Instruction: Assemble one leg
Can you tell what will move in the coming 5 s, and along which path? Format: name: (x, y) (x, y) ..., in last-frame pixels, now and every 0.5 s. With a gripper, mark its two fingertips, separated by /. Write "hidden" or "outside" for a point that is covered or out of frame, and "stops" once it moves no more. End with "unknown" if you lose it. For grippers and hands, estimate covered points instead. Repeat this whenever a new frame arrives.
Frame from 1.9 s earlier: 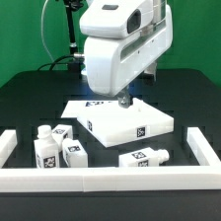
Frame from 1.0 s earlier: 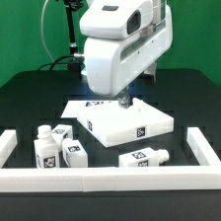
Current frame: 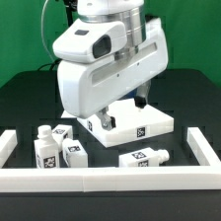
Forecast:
white threaded table leg: (142, 160) (142, 160) (142, 160) (142, 160) (142, 159) (154, 137) (161, 122) (167, 109) (168, 99) (174, 95) (174, 96)
gripper: (111, 125)/(138, 106) (129, 149)/(145, 132) (129, 152)/(142, 137) (140, 164)/(148, 149) (138, 165)/(146, 151) (149, 151)/(151, 145) (167, 120)/(166, 116) (173, 104)/(173, 101) (172, 98)/(172, 96) (180, 94)/(176, 92) (179, 95)/(175, 93)

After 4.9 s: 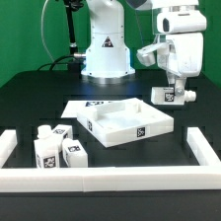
white threaded table leg: (172, 96) (181, 95) (179, 98) (179, 103) (179, 109) stops
gripper: (179, 95)/(175, 93) (187, 95)/(184, 92) (185, 97)/(182, 94) (184, 109)/(182, 106) (185, 110)/(180, 104) (160, 92)/(152, 87) (152, 100)/(146, 93) (119, 106)/(113, 99) (110, 113)/(104, 104) (110, 113)/(104, 104) (113, 105)/(108, 98)

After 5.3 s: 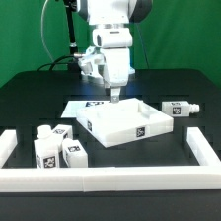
white square tabletop: (124, 122) (124, 122) (125, 122) (115, 125) (137, 134) (143, 137) (153, 147) (155, 151) stops
white threaded table leg: (59, 138) (59, 138) (59, 138) (50, 139) stops
gripper: (113, 102)/(108, 96) (109, 113)/(105, 105) (107, 111)/(106, 108) (106, 110)/(106, 110) (130, 116)/(129, 116) (131, 119)/(131, 118) (141, 128)/(140, 127) (144, 130)/(144, 129) (145, 135)/(143, 125) (146, 109)/(150, 100) (149, 106)/(155, 98)

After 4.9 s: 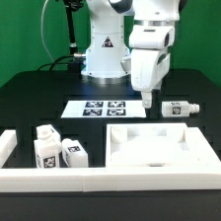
gripper: (148, 106)/(155, 98) (151, 106)/(150, 97) (154, 102)/(150, 93) (170, 96)/(163, 87) (168, 98)/(160, 88) (158, 99)/(157, 90) (156, 98)/(158, 89) (148, 91)/(170, 86) (143, 89)/(171, 88) (148, 84)/(172, 91) (154, 84)/(169, 93)

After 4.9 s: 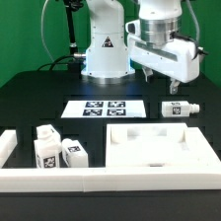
gripper: (152, 83)/(171, 92) (158, 94)/(160, 101) (154, 81)/(159, 85) (160, 57)/(165, 58) (161, 65)/(166, 66) (169, 83)/(173, 87) (167, 88)/(171, 92) (165, 104)/(170, 110) (166, 105)/(169, 111) (170, 106)/(172, 114) (170, 108)/(171, 112)

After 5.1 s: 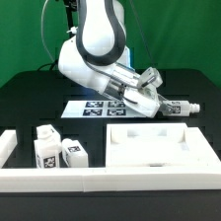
white threaded table leg: (180, 108) (163, 86) (154, 94) (160, 91) (171, 75) (172, 66) (163, 70) (182, 79) (189, 97) (179, 101) (164, 103)
gripper: (170, 108)/(171, 111) (153, 84)/(155, 85) (144, 91)/(148, 92) (145, 84)/(150, 84) (168, 68)/(176, 68) (163, 55)/(173, 53) (154, 61)/(168, 60) (183, 69)/(199, 66) (189, 92)/(206, 90) (169, 89)/(187, 88) (152, 91)/(170, 92)

